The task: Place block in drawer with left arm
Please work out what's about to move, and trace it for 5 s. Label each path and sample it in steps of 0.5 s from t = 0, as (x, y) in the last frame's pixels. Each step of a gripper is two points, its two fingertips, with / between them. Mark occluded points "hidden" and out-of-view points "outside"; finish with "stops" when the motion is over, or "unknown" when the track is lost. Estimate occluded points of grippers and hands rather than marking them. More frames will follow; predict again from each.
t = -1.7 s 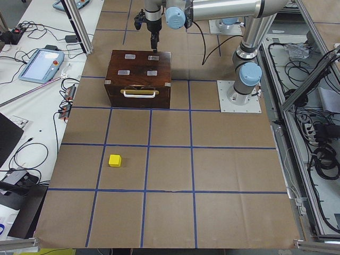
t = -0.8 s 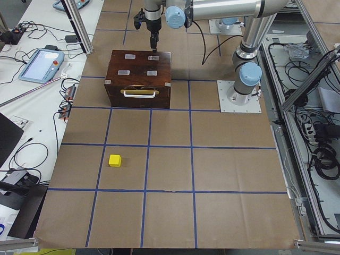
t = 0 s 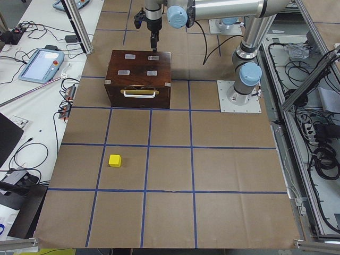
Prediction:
robot's left gripper: (155, 53)/(157, 42) (154, 52)/(156, 42) (151, 66)/(152, 54) (146, 93)/(147, 79) (144, 111)/(144, 96) (138, 110)/(138, 94) (135, 110)/(135, 94) stops

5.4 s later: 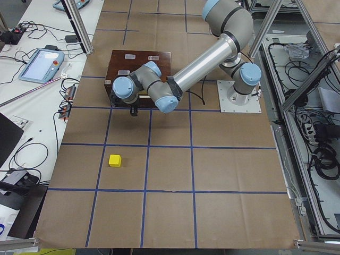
wooden drawer with white handle: (139, 84) (139, 87) (138, 90) (138, 93) (138, 97) (137, 101) (137, 103) stops
robot's left gripper: (137, 111)/(136, 96) (138, 115)/(137, 100) (139, 120)/(138, 105) (140, 125)/(139, 110) (141, 130)/(140, 115) (142, 135)/(142, 119) (143, 139)/(142, 123) (142, 140)/(141, 124) (137, 145)/(137, 129) (126, 155)/(127, 138) (118, 163)/(119, 146)

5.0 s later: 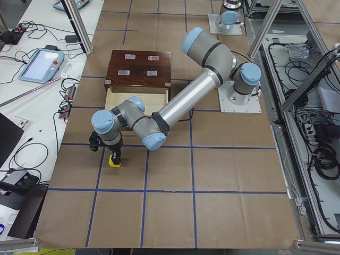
yellow block: (115, 160) (115, 160) (115, 160) (116, 157) (120, 142) (124, 128) (137, 109) (142, 102) stops
robot's left gripper: (118, 163)/(120, 146) (115, 169)/(117, 153) (115, 170)/(117, 155) (114, 169)/(116, 156) (111, 163)/(112, 153) (122, 135)/(123, 126) (140, 109)/(141, 100) (143, 108)/(144, 100) (140, 110)/(141, 102) stops

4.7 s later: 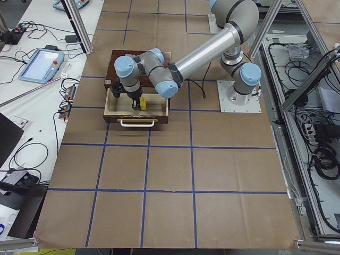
robot's left gripper: (140, 109)/(141, 101) (139, 110)/(140, 97) (140, 101)/(142, 87) (150, 82)/(151, 69) (162, 60)/(162, 48) (163, 50)/(164, 40) stops

